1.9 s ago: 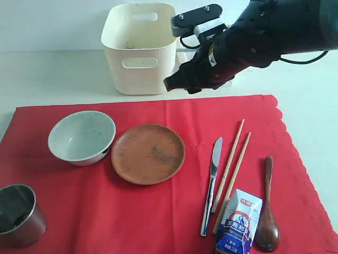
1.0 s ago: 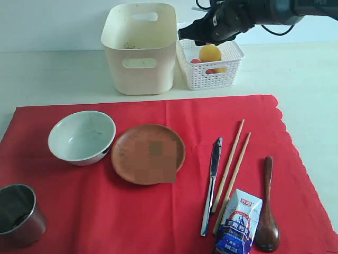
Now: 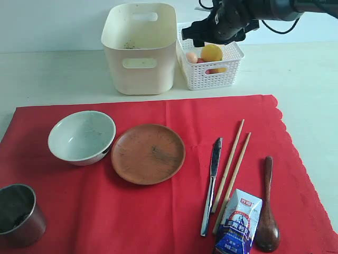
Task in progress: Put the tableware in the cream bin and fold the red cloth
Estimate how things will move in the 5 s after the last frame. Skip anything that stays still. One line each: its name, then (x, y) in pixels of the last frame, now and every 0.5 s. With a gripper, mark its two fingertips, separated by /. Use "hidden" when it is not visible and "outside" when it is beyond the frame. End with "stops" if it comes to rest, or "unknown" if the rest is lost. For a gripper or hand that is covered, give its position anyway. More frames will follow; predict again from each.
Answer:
blue and white milk carton: (239, 224) (239, 224) (239, 224) (239, 224) (239, 224) (239, 224) (238, 224) (236, 225) (236, 215) (234, 160) (232, 104)
light wooden chopstick: (232, 183) (232, 183) (232, 183) (232, 183) (232, 183) (232, 183) (231, 183) (226, 182) (223, 182) stops
robot's right gripper: (197, 42)/(225, 38) (230, 30)/(247, 27) (259, 44)/(259, 44) (249, 108)/(249, 108) (229, 185)/(233, 184) (217, 217)/(267, 215) (216, 215)/(264, 217) (213, 218)/(254, 219) (215, 219)/(249, 221) (224, 147)/(260, 147) (222, 62)/(254, 65)

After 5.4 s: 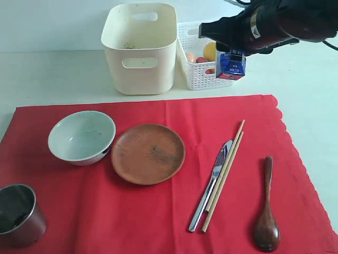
blue and white milk carton: (231, 59) (220, 34) (214, 39) (211, 51) (209, 55) stops
brown wooden plate: (148, 154) (148, 154) (148, 154) (148, 154) (148, 154) (148, 154) (148, 154) (148, 154) (148, 154) (148, 148) (147, 144)
robot's right gripper: (216, 43)/(243, 45) (210, 21)/(233, 23) (204, 23)/(225, 25) (200, 18)/(229, 21) outside (202, 6)/(203, 6) (144, 53)/(144, 53) (123, 99)/(129, 99) (103, 132)/(126, 127) (99, 141)/(119, 137) (108, 141)/(110, 140)

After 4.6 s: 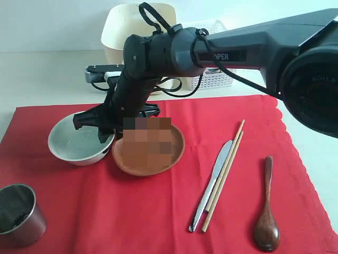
white bowl: (82, 138) (81, 142) (73, 97) (95, 24) (133, 13) (152, 32) (144, 55) (142, 61) (142, 64) stops
robot's right gripper: (100, 141)/(118, 137) (107, 139)/(109, 139) (93, 98)/(96, 98) (124, 28)/(126, 28) (160, 2)/(162, 3) outside/(173, 1) (149, 3)/(179, 12) (165, 15)/(196, 15) (197, 38)/(197, 38) (193, 91)/(193, 91) (178, 123)/(190, 123)

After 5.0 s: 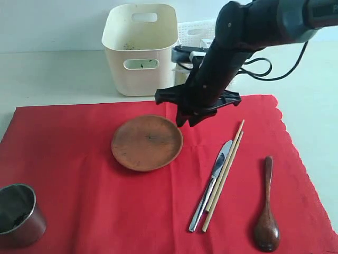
brown wooden plate: (147, 143) (147, 143) (142, 144) (133, 124) (124, 104) (127, 76) (138, 43) (143, 29) (140, 43) (138, 52) (138, 52)
robot's right gripper: (178, 123)/(190, 123) (168, 133)/(186, 132) (167, 135)/(174, 135) (164, 112)/(167, 112) (157, 93)/(161, 93) (145, 37)/(149, 38) outside (171, 13)/(178, 17) (164, 10)/(182, 19) (169, 2)/(190, 6) (174, 49)/(175, 49)

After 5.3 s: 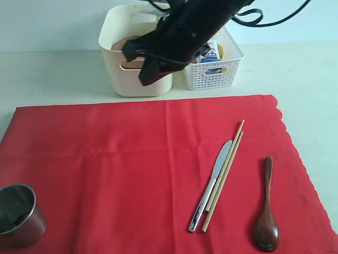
steel cup: (18, 215) (18, 215) (18, 215) (18, 215) (17, 217) (15, 218) (27, 182) (80, 85) (136, 5) (142, 10) (145, 23)
robot's right gripper: (142, 82)/(142, 82) (80, 148)/(91, 143) (30, 197)/(64, 175) (9, 204)/(46, 181) (17, 223)/(40, 205) (31, 216)/(33, 215) (33, 170)/(35, 169) (92, 81)/(94, 81) (151, 0)/(152, 0) (154, 8)/(156, 8) (145, 6)/(165, 8)

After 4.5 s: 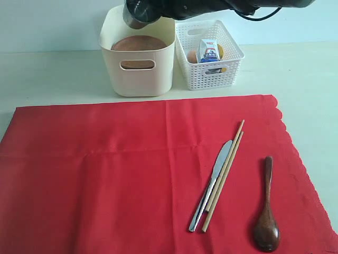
steel cup: (142, 10) (145, 23) (148, 36) (136, 42) stops
dark wooden spoon: (267, 211) (267, 211) (267, 211) (267, 211) (267, 211) (267, 211) (267, 211) (269, 210) (270, 202) (262, 137) (228, 63)
robot's right gripper: (154, 8)/(156, 8) (145, 6)/(165, 8) (136, 17)/(162, 19) (208, 22)/(230, 10) (264, 88)/(284, 81) (266, 174)/(287, 173) (263, 191)/(283, 191) (256, 187)/(269, 188) (259, 187)/(266, 187) (253, 125)/(260, 125) (221, 21)/(228, 20)

